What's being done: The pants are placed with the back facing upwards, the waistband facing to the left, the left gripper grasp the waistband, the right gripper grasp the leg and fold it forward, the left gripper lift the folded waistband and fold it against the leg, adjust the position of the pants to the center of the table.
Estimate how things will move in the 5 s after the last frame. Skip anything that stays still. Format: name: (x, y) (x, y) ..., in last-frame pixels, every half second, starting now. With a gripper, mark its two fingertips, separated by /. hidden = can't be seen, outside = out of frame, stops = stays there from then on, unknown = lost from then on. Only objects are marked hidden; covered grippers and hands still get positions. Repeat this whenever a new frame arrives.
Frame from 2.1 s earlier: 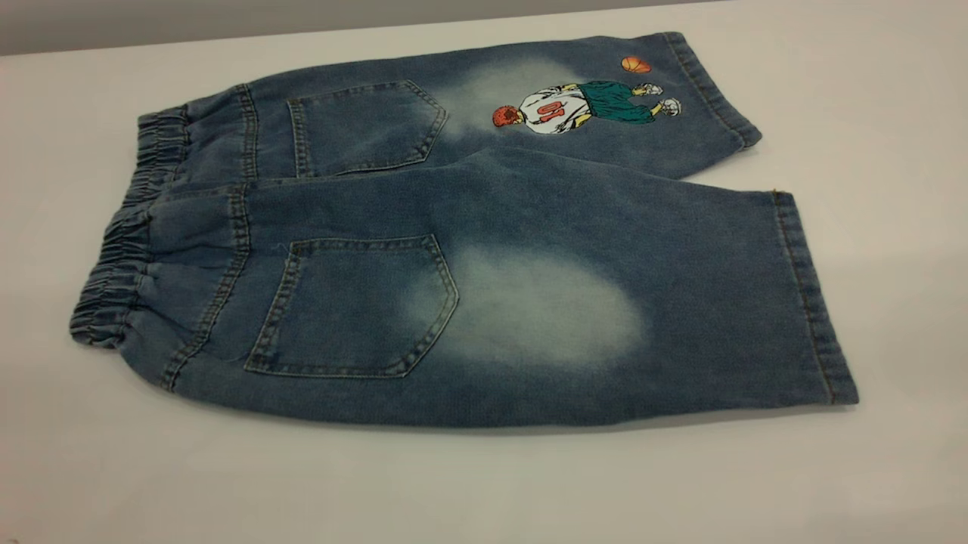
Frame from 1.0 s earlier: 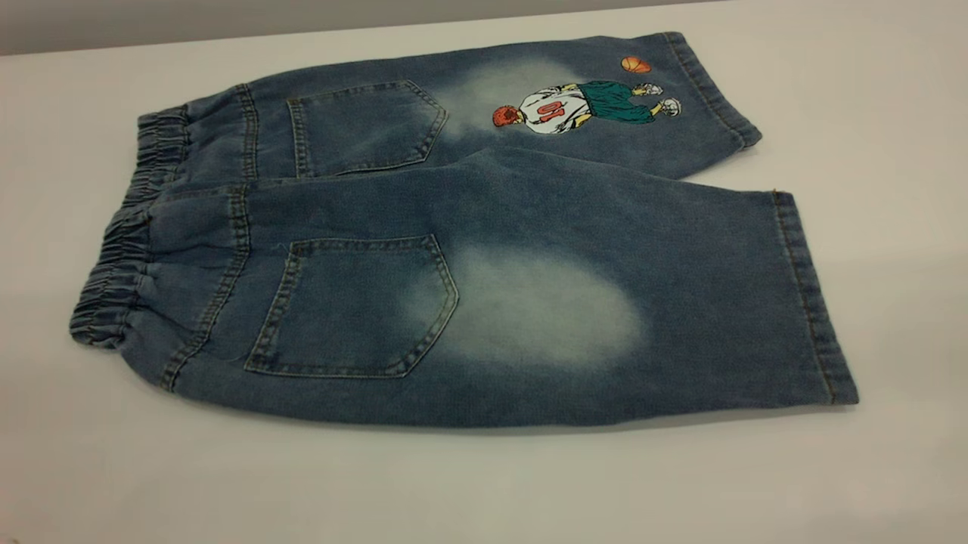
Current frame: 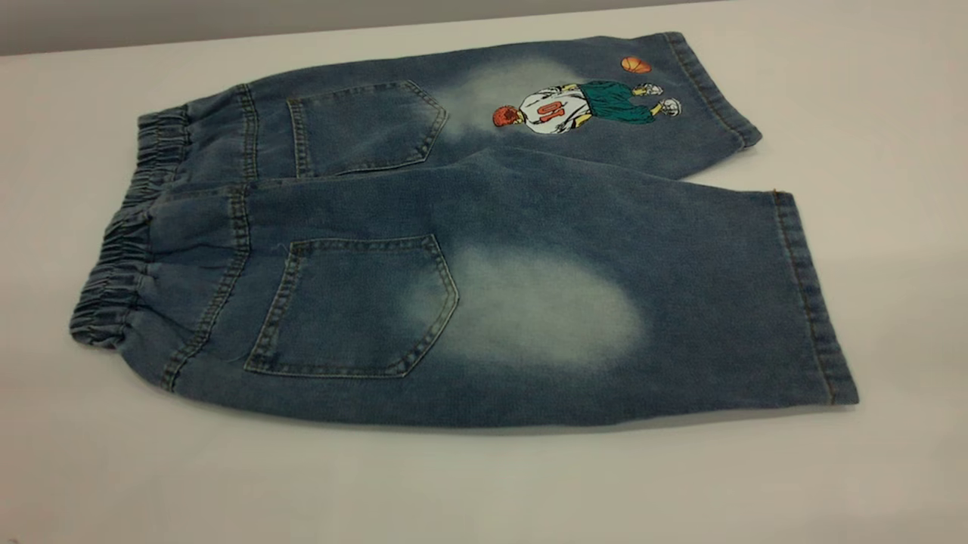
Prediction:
left gripper: outside outside outside outside (99, 264)/(20, 304) (82, 267)/(15, 320) (89, 304)/(22, 357) (104, 311)/(51, 357) (120, 311)/(83, 348) (134, 312)/(114, 339) (140, 263)/(132, 278)
right gripper: outside outside outside outside (928, 13)/(966, 63) (927, 12)/(966, 62) (926, 13)/(966, 63) (925, 11)/(966, 61) (925, 9)/(966, 59) (924, 6)/(966, 56) (881, 108)/(950, 159)

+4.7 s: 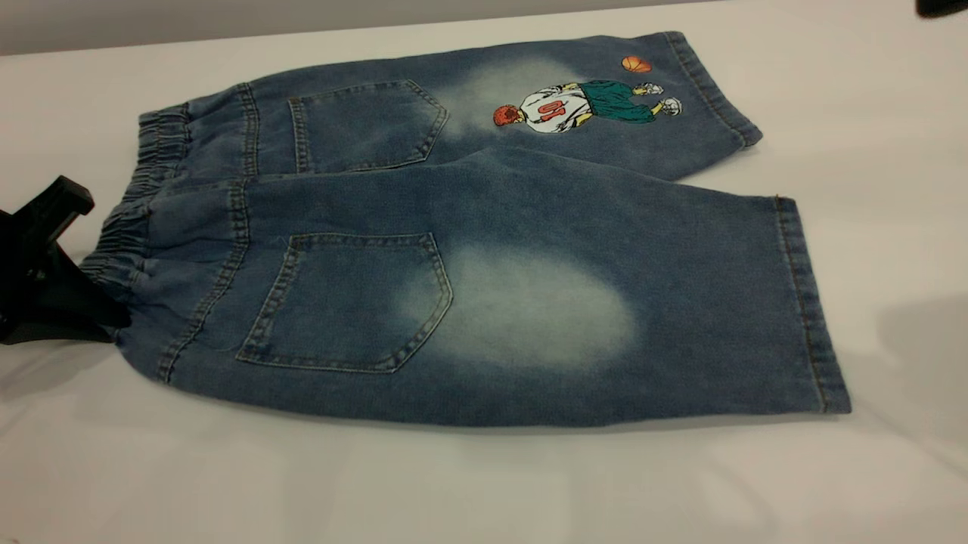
blue denim pants: (461, 237) (469, 234) (475, 231) (474, 231) (473, 230) (472, 230) (472, 230) (466, 231) (443, 255) (419, 256) (393, 181)
left gripper: (129, 319)/(121, 334) (146, 232)/(138, 247) (159, 184)/(150, 201) (159, 185)/(150, 201) (159, 185)/(150, 202) (159, 186)/(150, 202) (159, 186)/(150, 202) (152, 197)/(143, 213) (80, 217)/(72, 232) (21, 233)/(14, 248) outside
right gripper: (920, 11)/(966, 60) (860, 163)/(940, 214) (823, 305)/(904, 357) (794, 319)/(868, 369) (766, 333)/(831, 380) (738, 347)/(794, 392) (748, 357)/(767, 375) (754, 339)/(771, 354) (803, 328)/(818, 343) (842, 269)/(855, 285) (842, 82)/(853, 100)

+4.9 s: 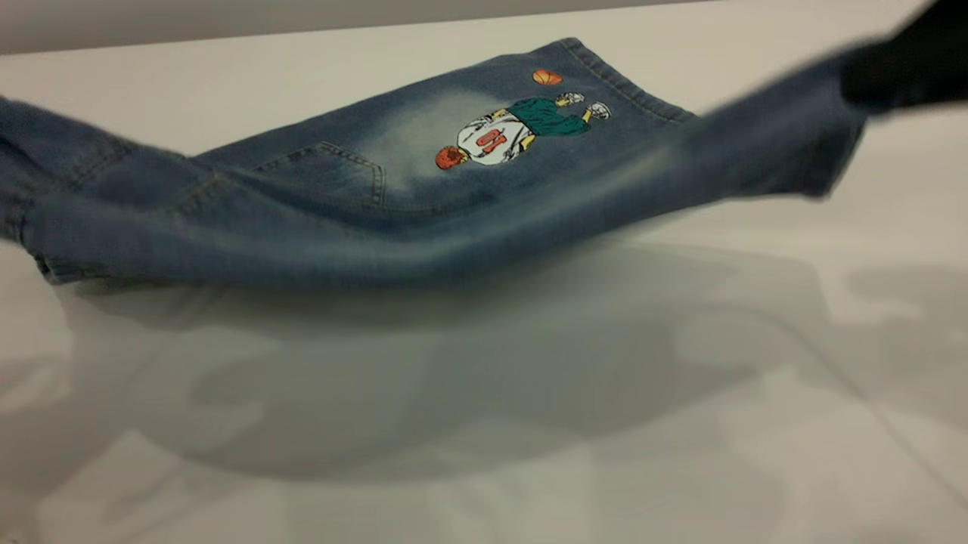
blue denim pants: (401, 186) (367, 164) (335, 158) (312, 175) (305, 192) (303, 200) (301, 206) stops
right gripper: (842, 82)/(853, 100) outside (567, 8)/(579, 15) (561, 36)/(575, 46) (561, 64)/(575, 75) (558, 68)/(583, 86) (548, 67)/(591, 95) (511, 75)/(565, 109) (474, 83)/(538, 124) (464, 88)/(532, 131) (464, 90)/(532, 133)

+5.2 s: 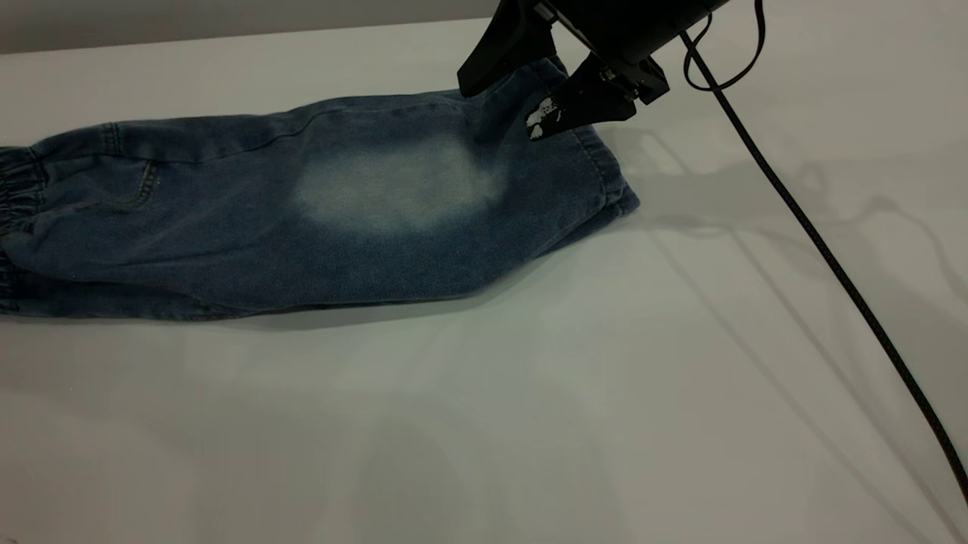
blue denim pants: (302, 209) (305, 209) (304, 208) (301, 207) (302, 198) (310, 197) (303, 205) (295, 212) (304, 208) (320, 202) (336, 197)
right gripper: (463, 91)/(531, 134) (465, 91)/(533, 133) (463, 91)/(531, 134) (457, 92)/(525, 136) (346, 83)/(427, 116) (284, 164)/(365, 186) (231, 229)/(305, 249) (205, 225)/(283, 237) (235, 207)/(320, 208) (295, 217)/(377, 215) (345, 225)/(425, 221)

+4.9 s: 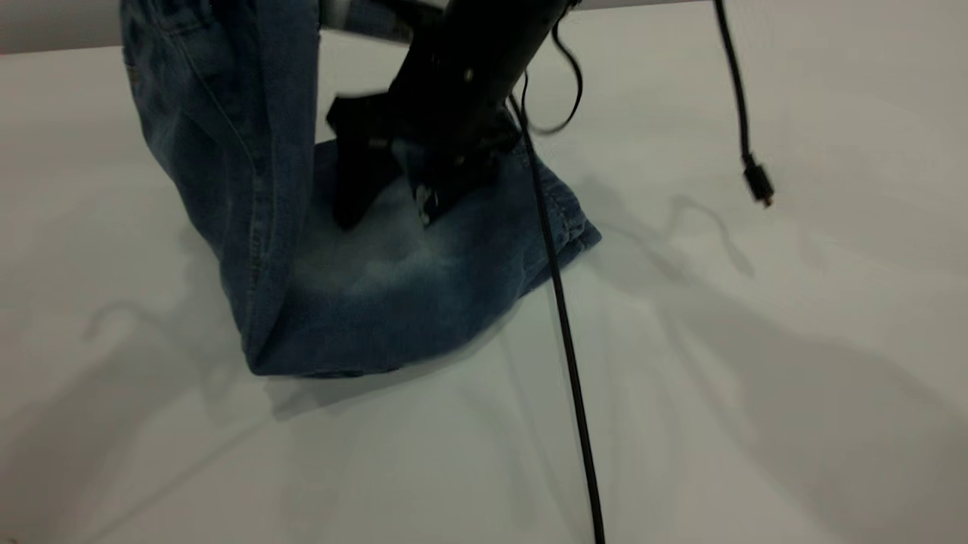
blue denim pants: (333, 196) (355, 198) (378, 200) (392, 205) (396, 214) (400, 223) (401, 224) (402, 226) (406, 229) (418, 238) (443, 246)
right gripper: (345, 225)/(425, 221) outside outside outside outside outside outside outside (382, 230)/(445, 174) (390, 246)/(468, 203) (407, 246)/(500, 220)

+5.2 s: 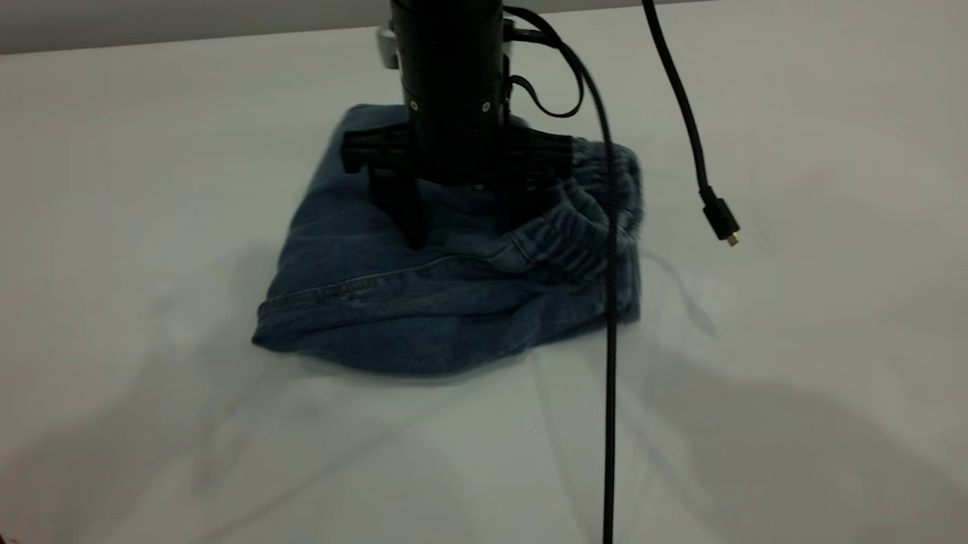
right gripper: (416, 246)/(513, 225) (427, 253)/(526, 233) (416, 269)/(511, 243) (404, 129)/(505, 101) outside outside outside outside outside outside outside

